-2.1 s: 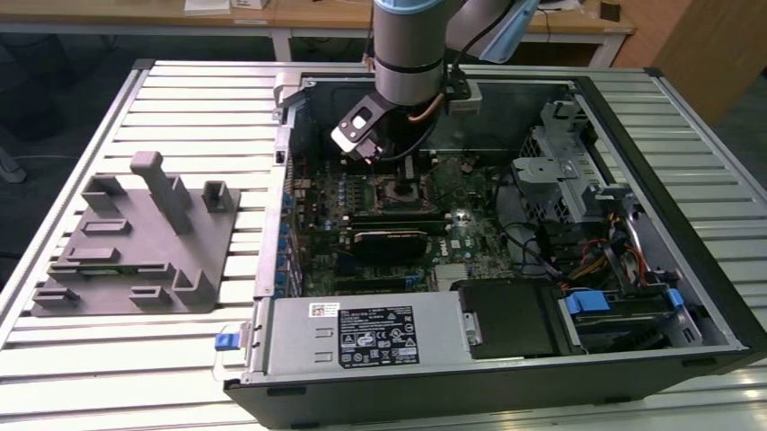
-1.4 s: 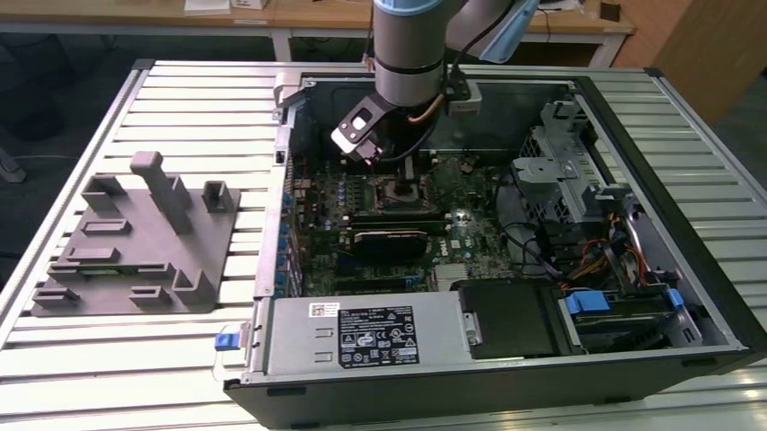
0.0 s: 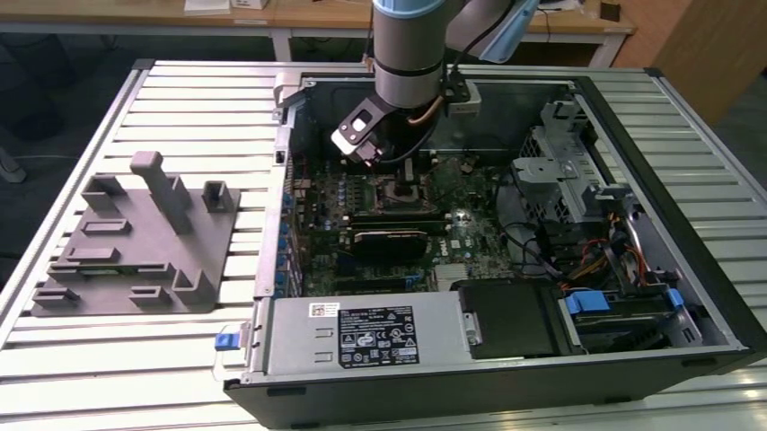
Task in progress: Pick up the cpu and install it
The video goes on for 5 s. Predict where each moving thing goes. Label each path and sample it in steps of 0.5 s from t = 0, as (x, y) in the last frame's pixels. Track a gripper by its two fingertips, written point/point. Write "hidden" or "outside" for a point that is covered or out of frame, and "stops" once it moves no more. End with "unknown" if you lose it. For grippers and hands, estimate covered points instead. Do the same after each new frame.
gripper: (402, 192)/(402, 192) (402, 192)/(402, 192) (402, 189)/(402, 189) (403, 182)/(403, 182) (404, 174)/(404, 174) (405, 170)/(405, 170) (405, 170)/(405, 170) (405, 170)/(405, 170) (405, 170)/(405, 169) (405, 166)/(405, 166) (406, 162)/(406, 161)

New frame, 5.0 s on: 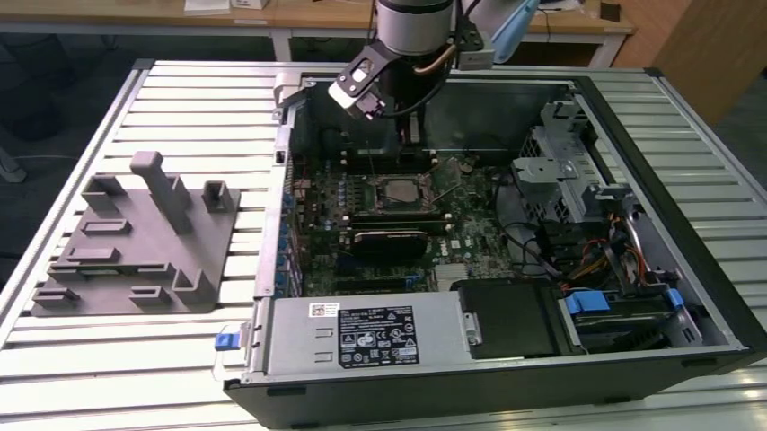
gripper: (406, 162)/(406, 161) (406, 161)/(406, 161) (408, 161)/(408, 161) (413, 161)/(413, 160) (420, 160)/(420, 160) (428, 160)/(428, 159) (435, 159)/(435, 159) (444, 159)/(444, 159) (453, 160)/(453, 160) (462, 160)/(462, 160) (468, 161)/(468, 161)

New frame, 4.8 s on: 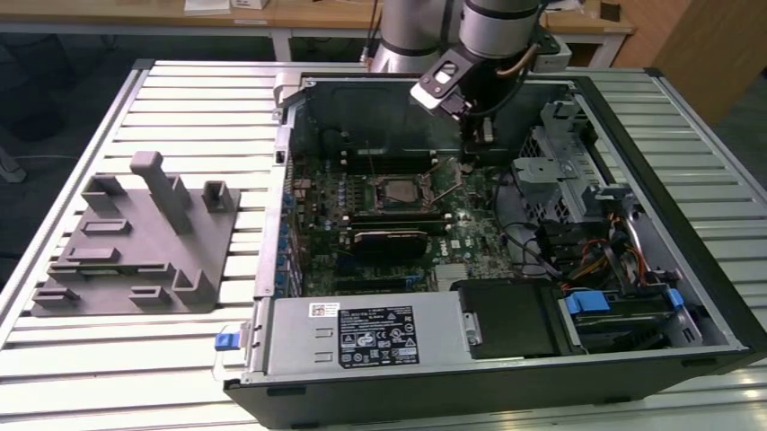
metal CPU socket retention frame: (442, 181) (442, 181) (442, 181) (442, 180) (442, 180) (441, 180) (437, 178) (431, 176) (422, 178) (406, 189) (403, 192)
gripper: (466, 161)/(466, 160) (470, 162)/(470, 162) (472, 165)/(472, 165) (471, 169)/(471, 169) (470, 169)/(470, 169) (466, 169)/(466, 169) (458, 169)/(458, 169) (448, 169)/(448, 168) (437, 169)/(437, 168) (431, 169)/(431, 168) (431, 169)/(431, 168)

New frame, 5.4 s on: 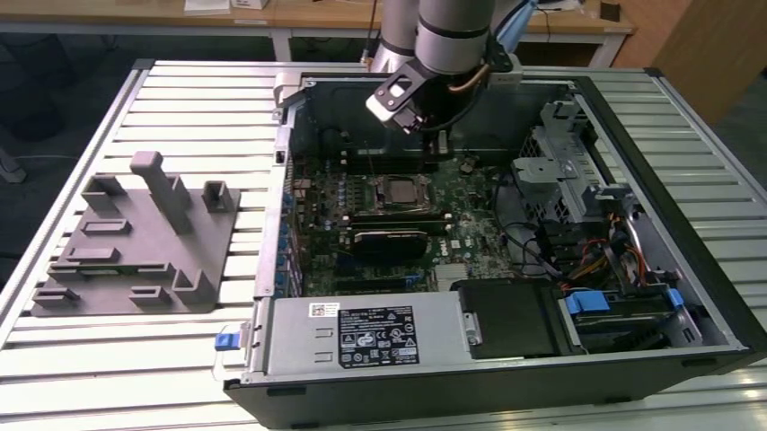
gripper: (426, 170)/(426, 169) (424, 170)/(424, 170) (423, 170)/(423, 170) (421, 171)/(421, 170) (418, 172)/(418, 172) (415, 174)/(415, 173) (411, 175)/(411, 175) (408, 176)/(408, 175) stops

